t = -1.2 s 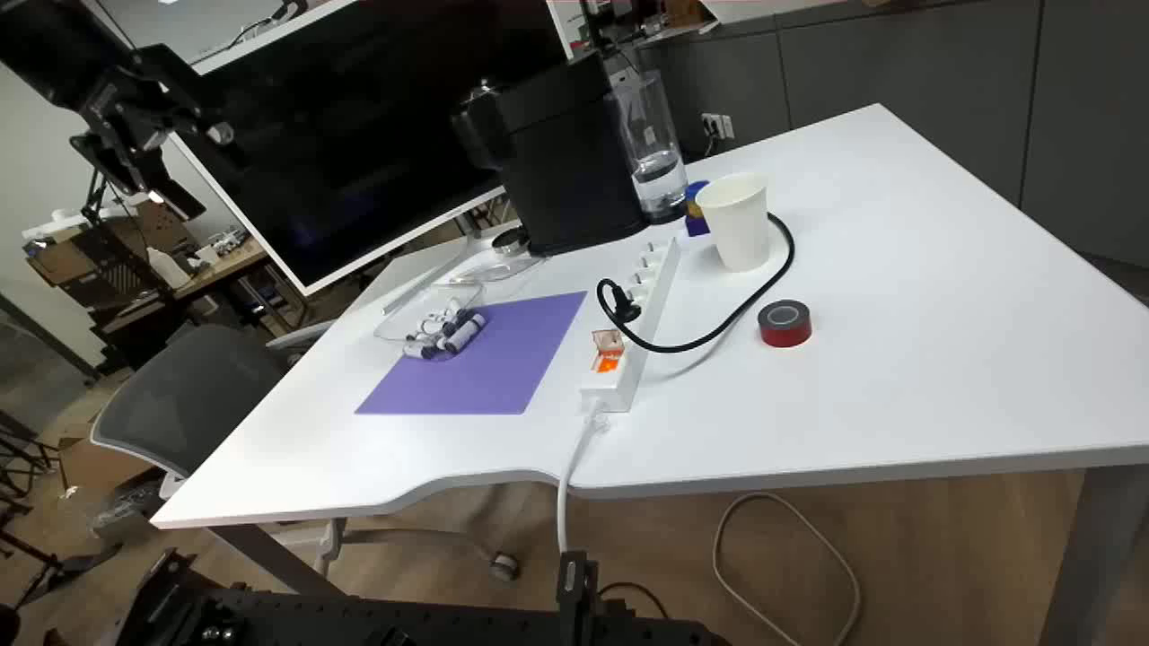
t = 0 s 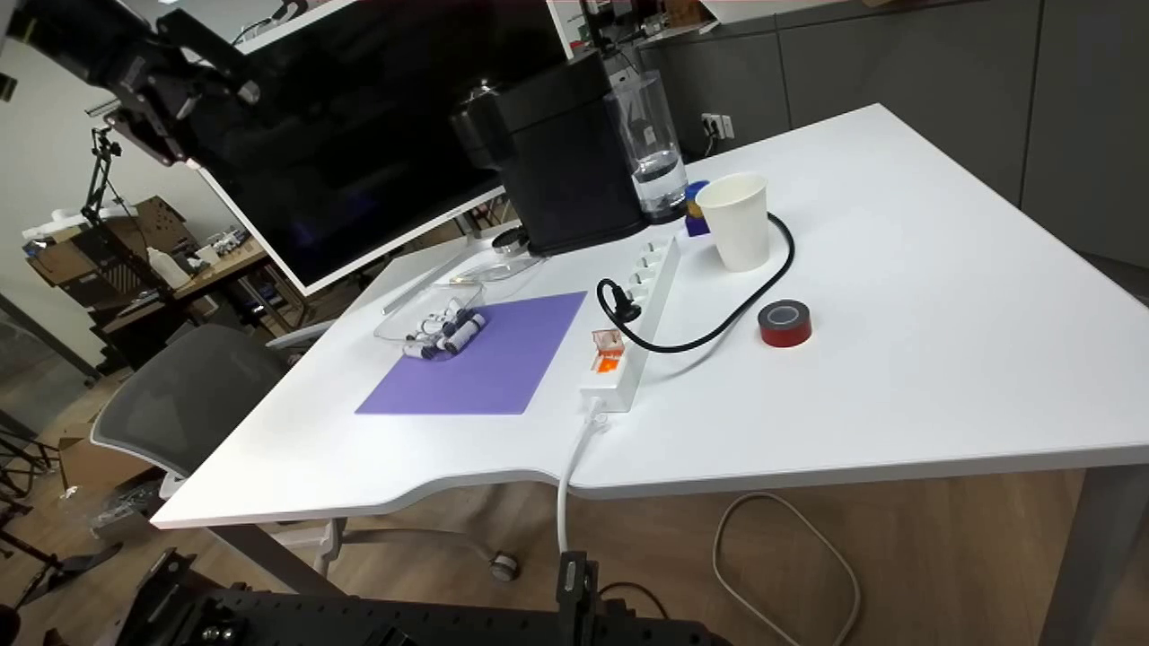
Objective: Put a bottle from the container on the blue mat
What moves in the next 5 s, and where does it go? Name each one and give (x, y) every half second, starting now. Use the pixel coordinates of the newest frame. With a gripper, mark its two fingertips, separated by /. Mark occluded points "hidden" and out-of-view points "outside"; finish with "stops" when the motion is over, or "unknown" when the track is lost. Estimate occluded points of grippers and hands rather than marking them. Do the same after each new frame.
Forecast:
small white bottle with dark cap: (433, 327) (433, 327) (433, 327) (433, 327) (433, 327) (433, 327) (433, 327) (433, 327) (431, 319) (428, 304) (425, 289)
black two-finger gripper: (214, 170)/(269, 111) (286, 184)/(339, 126) (313, 216)/(366, 157) (332, 222)/(384, 164) (384, 270)/(427, 222) (398, 297)/(439, 254) (402, 310)/(443, 271) (403, 325)/(443, 289) (404, 325)/(441, 295) (409, 311)/(438, 288) (413, 298)/(434, 282)

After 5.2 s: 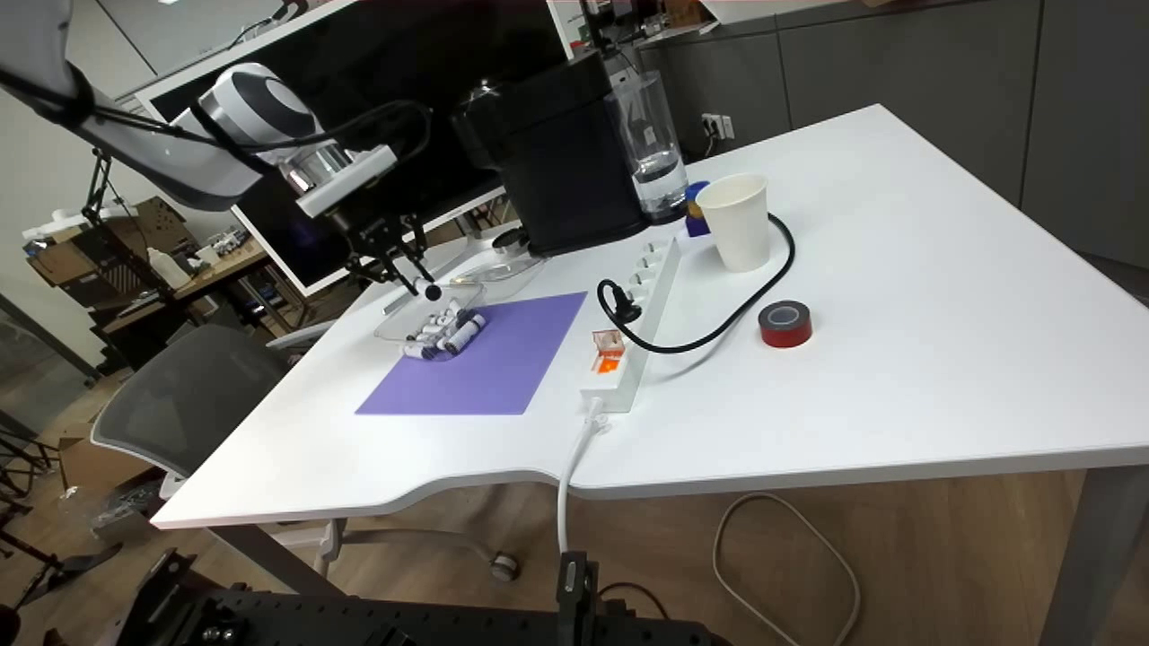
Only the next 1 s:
small white bottle with dark cap: (424, 284) (442, 303) (461, 322)
black two-finger gripper: (415, 293)/(433, 280) (433, 310)/(452, 298) (452, 327)/(472, 316)

